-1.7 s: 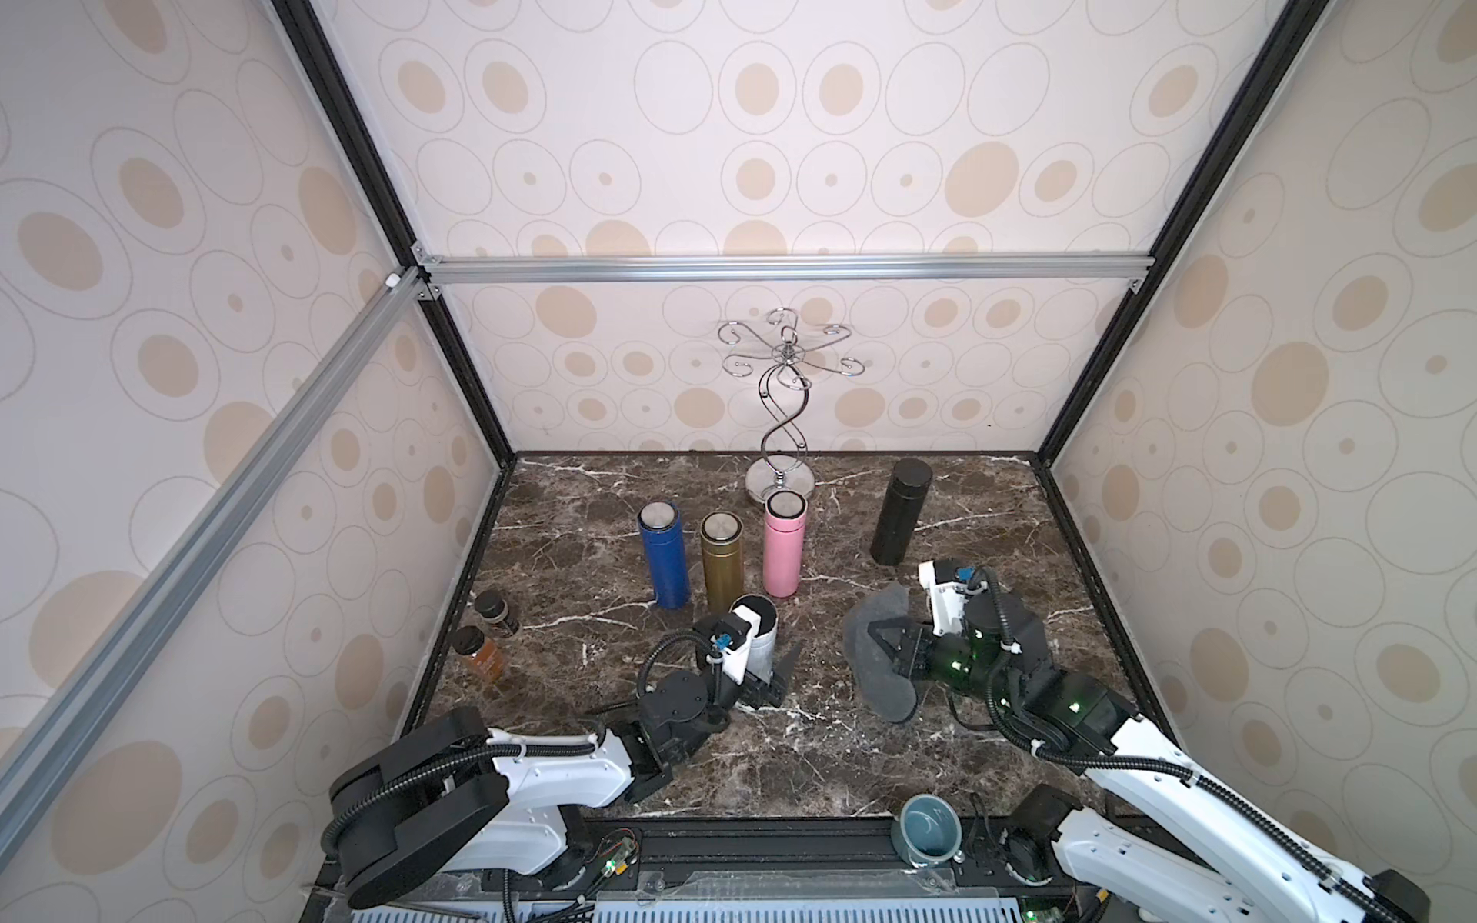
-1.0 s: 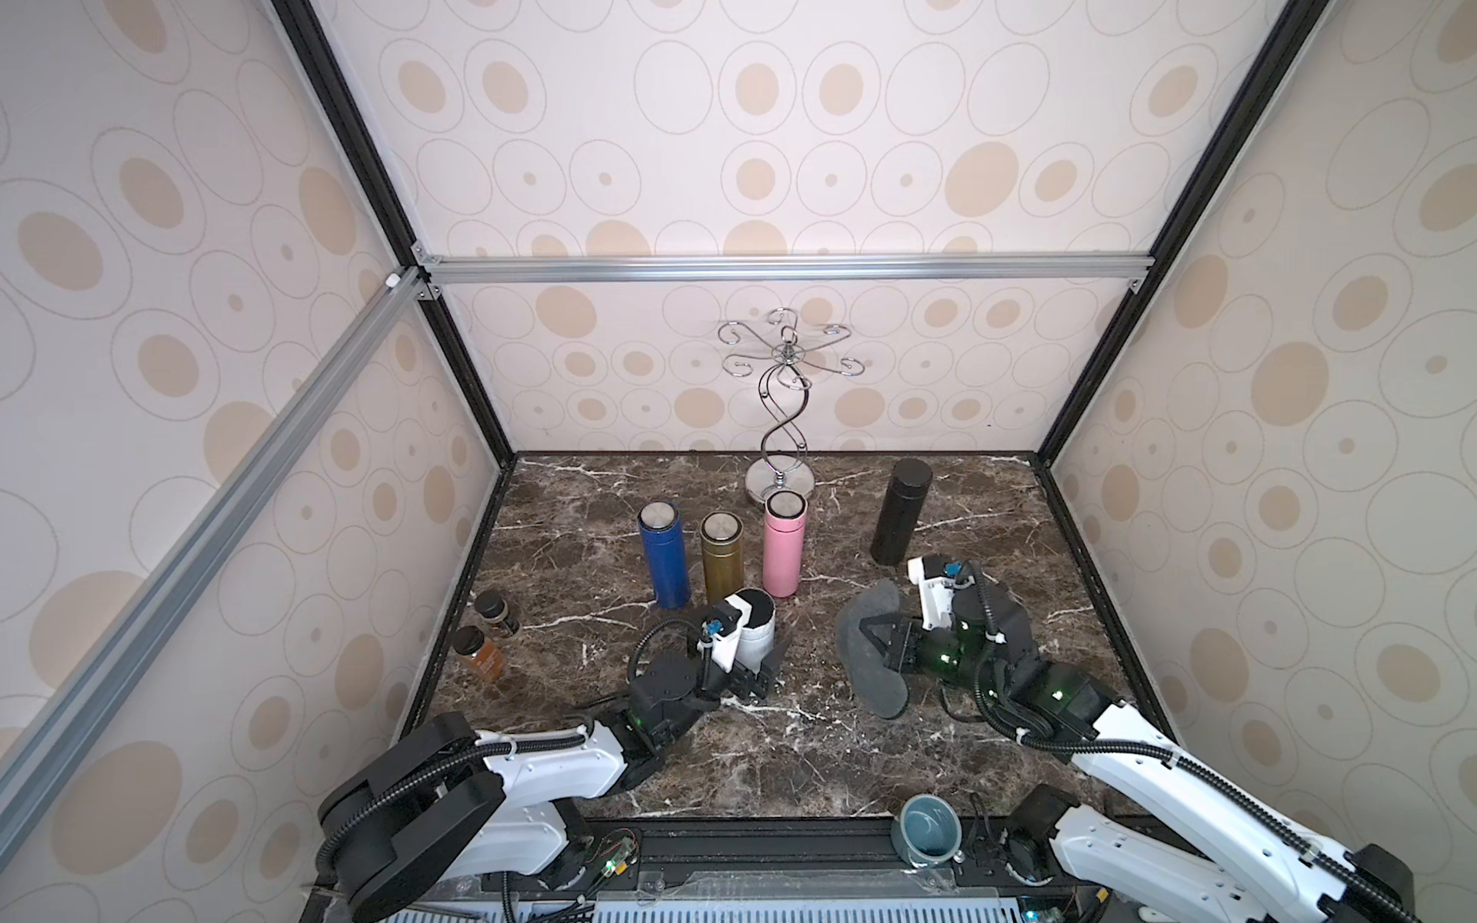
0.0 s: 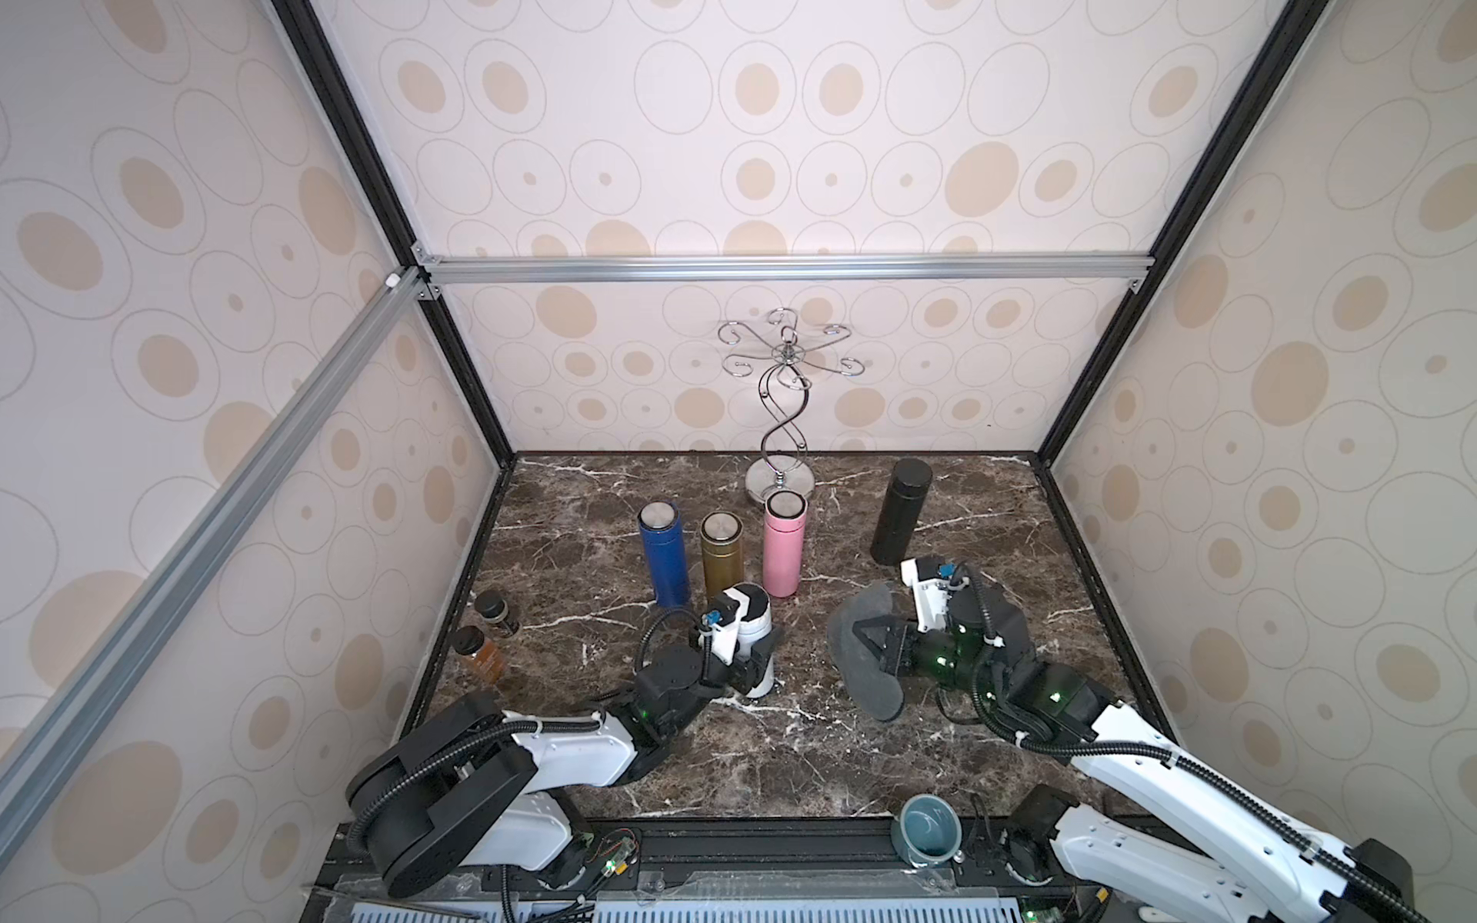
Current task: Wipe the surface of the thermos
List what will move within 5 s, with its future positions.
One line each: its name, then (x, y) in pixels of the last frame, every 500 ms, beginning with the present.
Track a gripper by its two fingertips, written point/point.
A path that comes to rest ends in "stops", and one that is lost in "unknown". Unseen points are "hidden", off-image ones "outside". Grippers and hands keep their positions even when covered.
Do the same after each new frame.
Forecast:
white thermos: (750, 639) (750, 592) (748, 579) (751, 583) (775, 599) (796, 614) (839, 611) (874, 598) (890, 579) (894, 569) (891, 560)
grey cloth: (865, 651) (813, 674) (773, 674) (794, 673) (827, 647) (842, 632) (890, 668) (929, 687) (944, 684) stops
robot's left gripper: (744, 605)/(778, 626) (731, 558)/(769, 564) (736, 556)/(773, 560) (734, 557)/(772, 561) (760, 562)/(796, 576) (800, 577)/(830, 599) (836, 578)/(866, 604) (875, 557)/(911, 583) (884, 544)/(920, 566) (885, 522)/(921, 540) (879, 506)/(916, 522)
robot's right gripper: (856, 627)/(859, 627) (793, 664)/(795, 662) (744, 645)/(747, 643) (778, 643)/(782, 641) (864, 602)/(866, 602) (828, 601)/(830, 600) (890, 662)/(893, 662) (929, 662)/(932, 663) (947, 655)/(951, 657) stops

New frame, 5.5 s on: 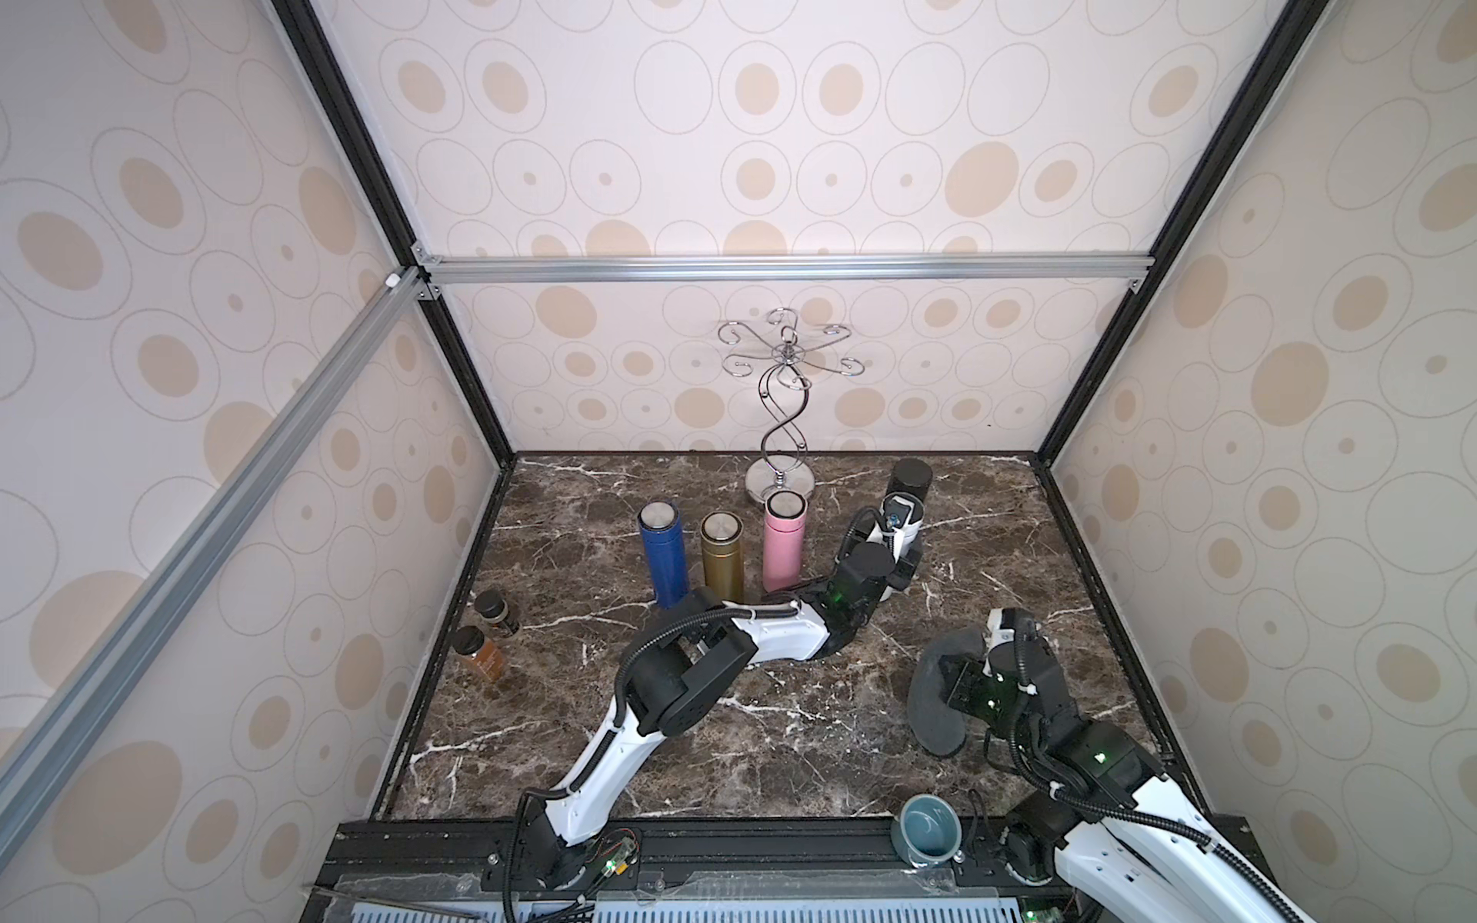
grey cloth: (942, 690) (941, 690) (940, 690) (938, 690) (937, 689) (936, 681) (915, 672) (883, 676) (864, 680) stops
robot's left gripper: (879, 512)/(915, 528) (875, 512)/(913, 527) (865, 508)/(920, 528) (849, 514)/(905, 535) (844, 525)/(899, 548) (838, 532)/(895, 562) (781, 523)/(848, 550) (682, 524)/(752, 534) (662, 564)/(727, 571) (682, 560)/(744, 567) (690, 563)/(750, 569)
robot's right gripper: (945, 661)/(949, 663) (944, 662)/(947, 663) (942, 660)/(946, 662) (940, 661)/(943, 663) (939, 658)/(943, 659) (936, 653)/(940, 655) (913, 644)/(916, 645) (866, 654)/(869, 655) (854, 654)/(857, 655) stops

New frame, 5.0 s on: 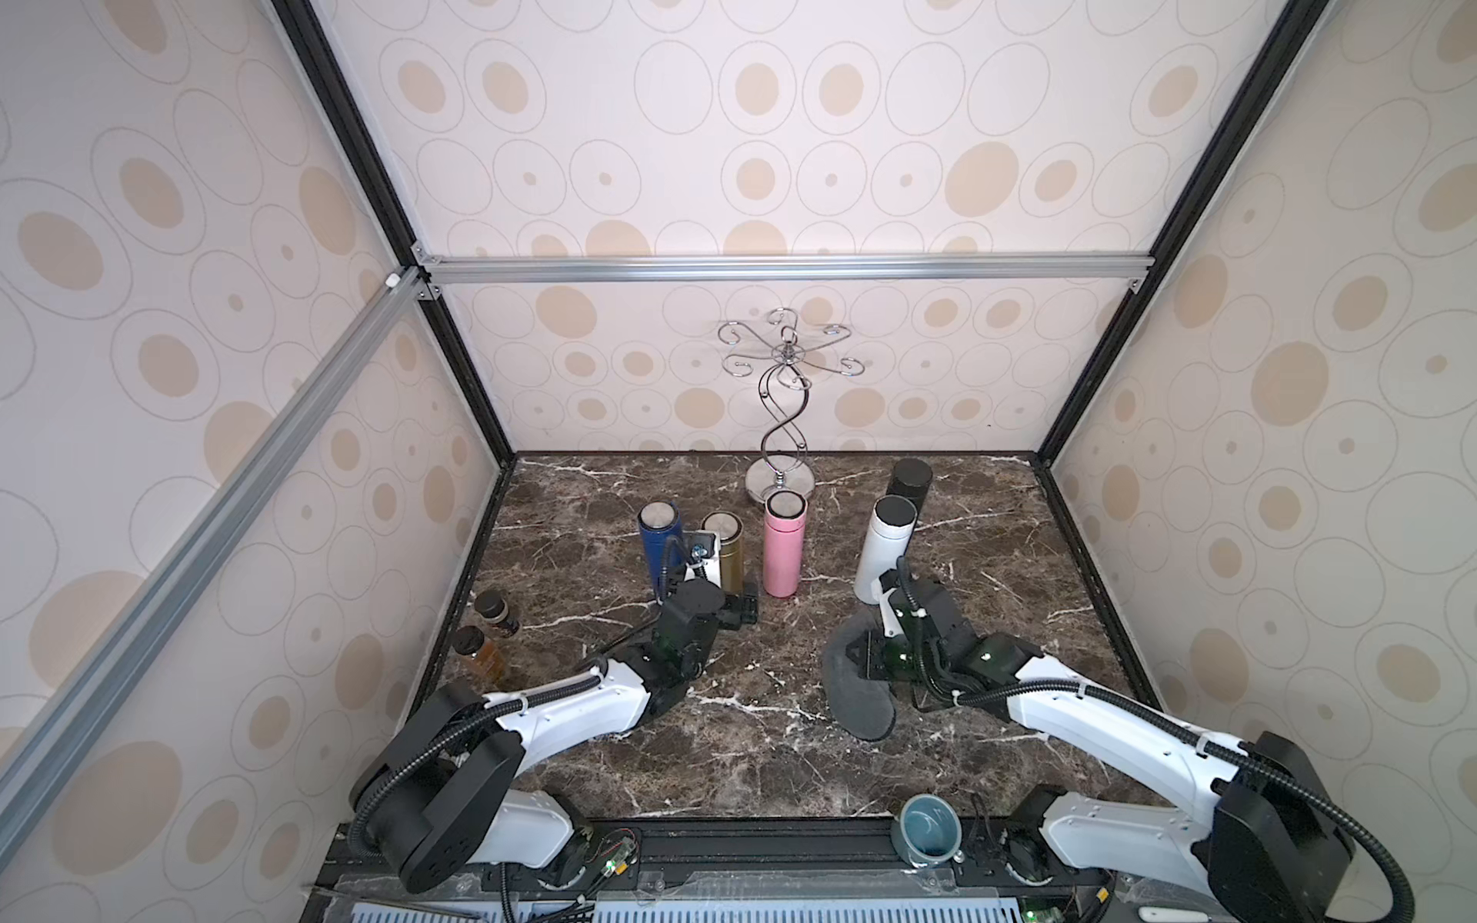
gold thermos: (722, 568) (722, 568) (724, 567) (725, 566) (727, 565) (725, 568) (725, 579) (729, 591) (727, 607) (729, 602) (732, 621)
grey cloth: (859, 674) (859, 671) (859, 671) (860, 670) (861, 669) (859, 667) (837, 669) (801, 667) (775, 676) (782, 669) (768, 688)
robot's left gripper: (690, 563)/(750, 569) (697, 557)/(755, 561) (700, 555)/(755, 558) (706, 549)/(756, 551) (707, 546)/(749, 547) (708, 547)/(746, 549) (700, 558)/(740, 563) (710, 565)/(746, 573) (709, 583)/(745, 592) (714, 580)/(749, 592) (712, 596)/(747, 611)
robot's right gripper: (849, 651)/(853, 651) (850, 649)/(853, 649) (851, 647)/(855, 648) (852, 647)/(855, 647) (852, 646)/(856, 646) (852, 644)/(855, 644) (839, 650)/(842, 650) (796, 640)/(798, 640) (766, 653)/(768, 652) (769, 642)/(771, 641) (757, 666)/(759, 665)

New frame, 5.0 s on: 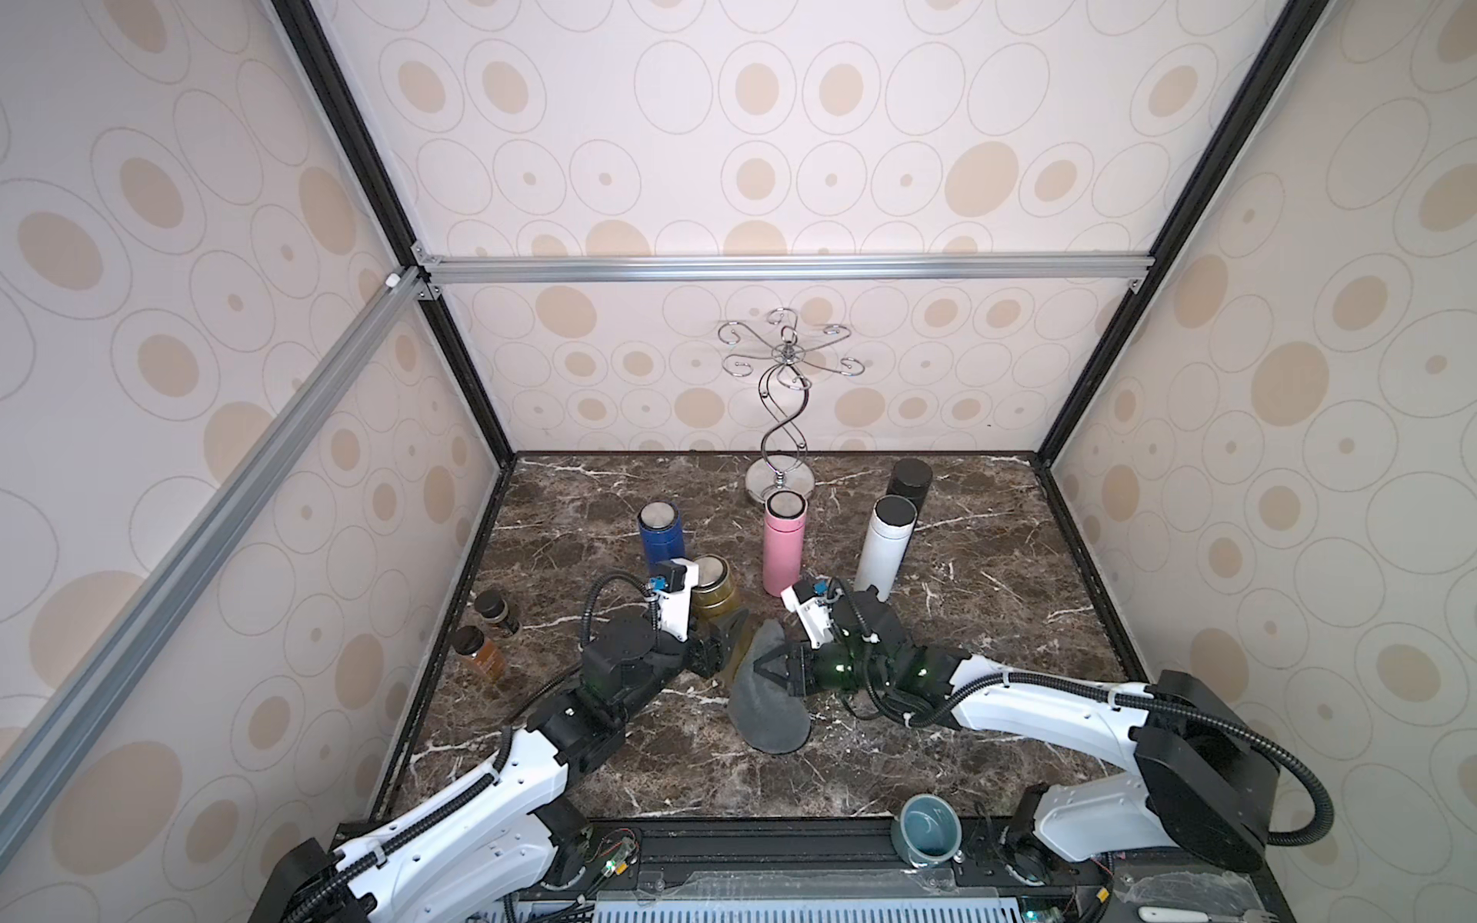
gold thermos: (732, 621) (739, 617) (751, 622) (759, 626) (771, 628) (779, 631) (763, 616) (746, 599) (741, 594) stops
grey cloth: (768, 688) (795, 655) (802, 636) (816, 638) (813, 623) (811, 617) (836, 649) (815, 689) (788, 698) (763, 698) (738, 699)
robot's left gripper: (712, 596)/(747, 611) (729, 590)/(761, 609) (740, 593)/(769, 615) (751, 591)/(777, 617) (770, 588)/(791, 619) (773, 591)/(792, 624) (759, 579)/(783, 606) (725, 562)/(759, 575) stops
robot's right gripper: (757, 666)/(759, 665) (786, 612)/(787, 612) (778, 612)/(780, 613) (806, 595)/(808, 595) (772, 574)/(771, 576) (775, 605)/(775, 607) (817, 620)/(819, 621) (808, 666)/(810, 664) (740, 651)/(743, 649) (768, 658)/(771, 657) (727, 671)/(730, 669)

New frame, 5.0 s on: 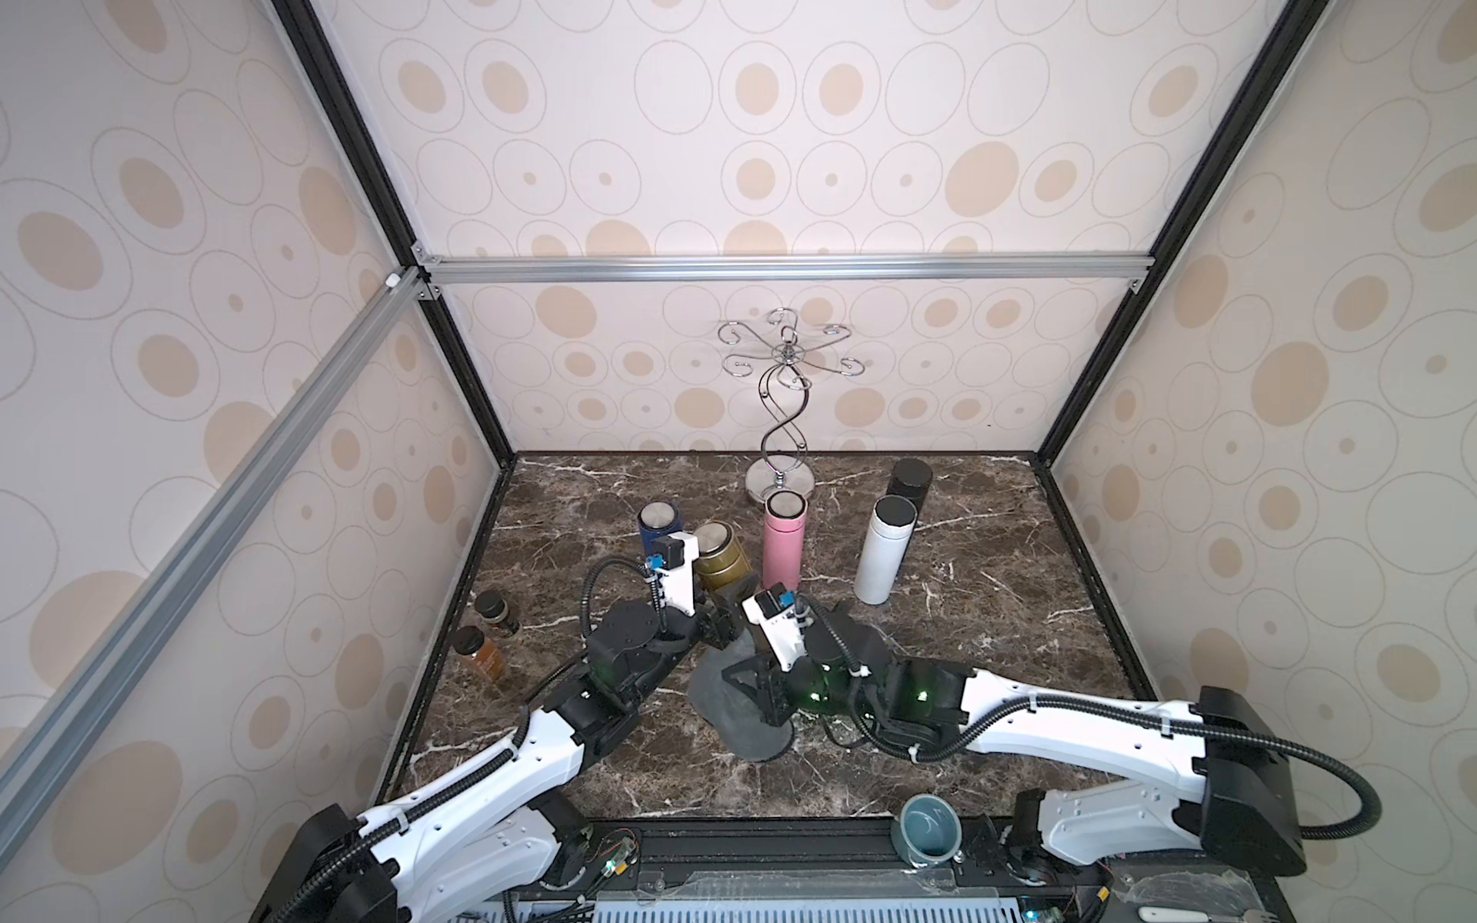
gold thermos: (736, 591) (730, 589) (731, 586) (725, 580) (725, 577) (718, 574) (721, 576) (729, 582) (741, 593) (770, 622) (776, 627)
grey cloth: (738, 699) (730, 671) (770, 693) (814, 677) (783, 648) (777, 661) (803, 643) (820, 628) (815, 614) (809, 565) (814, 588)
robot's left gripper: (719, 562)/(755, 574) (714, 558)/(750, 569) (709, 554)/(745, 566) (704, 551)/(737, 562) (708, 549)/(739, 561) (701, 543)/(733, 555) (703, 546)/(735, 558) (713, 554)/(743, 568) (726, 558)/(753, 578) (765, 587)/(784, 621) (774, 588)/(791, 622)
robot's right gripper: (727, 671)/(730, 669) (714, 647)/(717, 645) (764, 674)/(767, 672) (819, 660)/(821, 660) (791, 619)/(791, 620) (765, 634)/(766, 635) (812, 624)/(813, 624) (819, 609)/(819, 610) (824, 594)/(824, 595) (798, 547)/(798, 548) (795, 577)/(794, 578)

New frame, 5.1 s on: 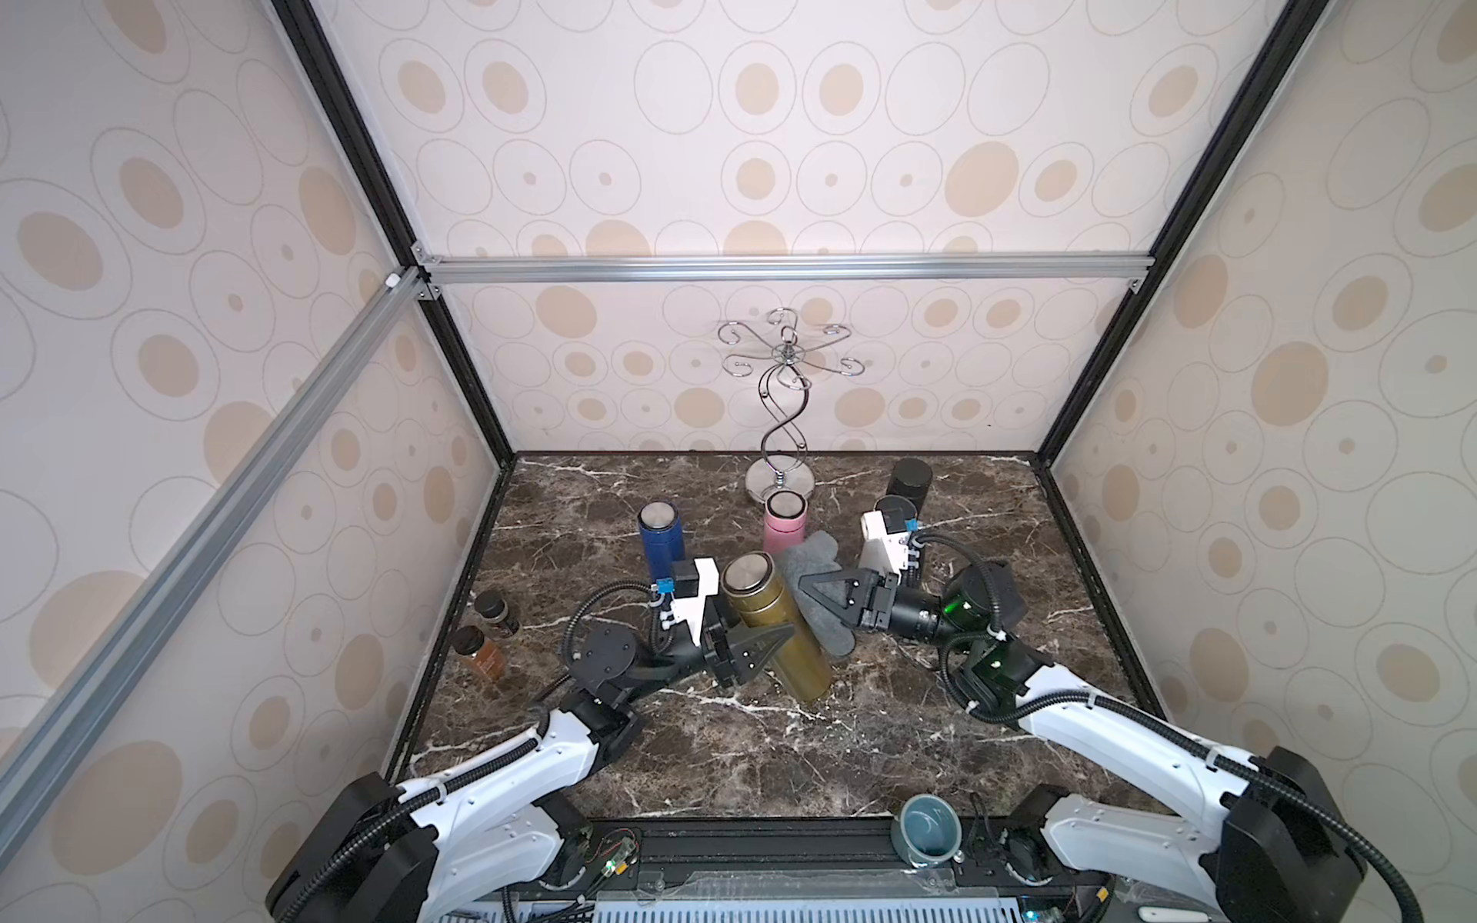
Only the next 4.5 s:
gold thermos: (778, 628) (773, 628) (745, 639) (747, 647) (741, 651) stops
grey cloth: (815, 593) (831, 639) (842, 644) (829, 603) (776, 596) (753, 603) (761, 621) (762, 644) (760, 667) (759, 681)
robot's left gripper: (774, 587)/(791, 622) (771, 585)/(789, 619) (740, 608)/(767, 632) (741, 618)/(774, 644) (732, 625)/(766, 649) stops
robot's right gripper: (799, 586)/(799, 586) (809, 624)/(810, 624) (831, 626)/(833, 626) (822, 572)/(823, 572) (756, 560)/(758, 560) (737, 615)/(738, 615) (747, 633)/(748, 634) (776, 677)/(778, 677) (745, 647)/(747, 647) (769, 661)/(772, 660)

